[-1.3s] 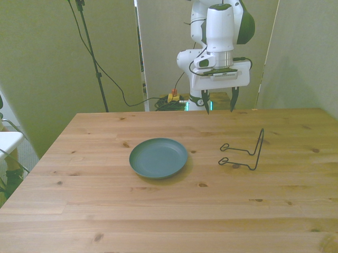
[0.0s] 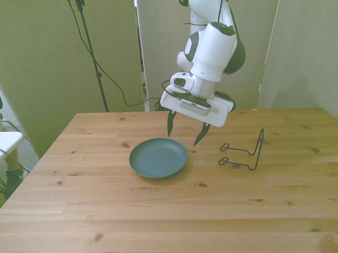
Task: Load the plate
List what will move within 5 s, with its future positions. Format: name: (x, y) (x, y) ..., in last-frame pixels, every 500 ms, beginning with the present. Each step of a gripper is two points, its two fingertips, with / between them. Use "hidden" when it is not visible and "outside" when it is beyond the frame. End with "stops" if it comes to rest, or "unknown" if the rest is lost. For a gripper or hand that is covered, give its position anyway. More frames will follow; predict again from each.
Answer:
teal round plate: (158, 158) (158, 158) (158, 158) (158, 158) (155, 158) (148, 157) (149, 155) (176, 134) (202, 119) (224, 109) (232, 123)
robot gripper: (168, 137)/(193, 147) (170, 150)/(193, 161) (167, 155)/(190, 166) (168, 157)/(187, 166) (169, 159)/(181, 165) (170, 162)/(173, 164) (171, 161)/(174, 163) (201, 129)/(204, 131) (224, 106)/(226, 105) (243, 90)/(246, 87) (250, 101)/(252, 98)

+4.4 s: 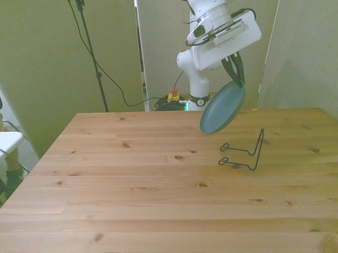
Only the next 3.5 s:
teal round plate: (223, 106) (231, 120) (240, 126) (249, 131) (255, 134) (254, 137) (254, 139) (255, 140)
robot gripper: (241, 87)/(245, 85) (248, 99)/(251, 96) (256, 104)/(258, 101) (264, 107)/(266, 104) (268, 110)/(270, 107) (266, 112)/(268, 110) (263, 109)/(272, 101) (260, 90)/(277, 76)

